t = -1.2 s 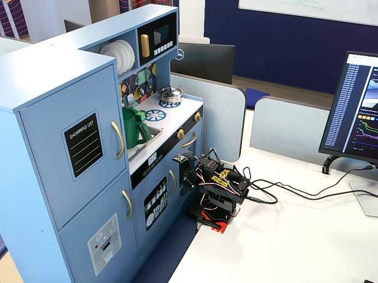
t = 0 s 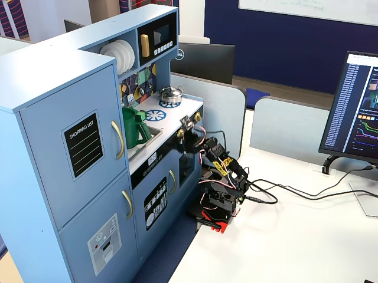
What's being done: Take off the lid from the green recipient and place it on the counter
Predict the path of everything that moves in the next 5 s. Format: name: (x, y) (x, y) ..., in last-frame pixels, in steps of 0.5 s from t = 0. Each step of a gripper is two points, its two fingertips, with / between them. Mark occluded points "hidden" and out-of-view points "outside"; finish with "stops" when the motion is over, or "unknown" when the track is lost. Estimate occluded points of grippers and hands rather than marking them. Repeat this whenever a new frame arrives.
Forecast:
green lid: (130, 114) (130, 114) (130, 114) (130, 114) (130, 114) (131, 108) (151, 101) (164, 109) (165, 115) stops
black robot gripper: (165, 149)/(168, 146) (149, 131)/(158, 122) (137, 124)/(149, 113) (133, 121)/(143, 111) (132, 117)/(138, 111) (136, 111)/(141, 106) (156, 104)/(162, 102) (169, 111)/(175, 109) (169, 126)/(176, 123) (169, 141)/(178, 137) (169, 156)/(180, 150)

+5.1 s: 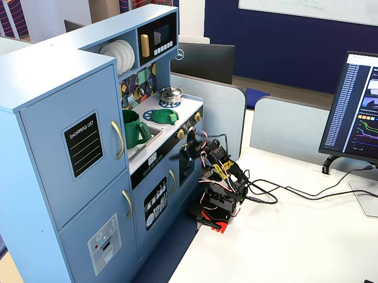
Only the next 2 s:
black robot gripper: (169, 159)/(180, 153) (173, 189)/(177, 186) (180, 196)/(182, 194) stops

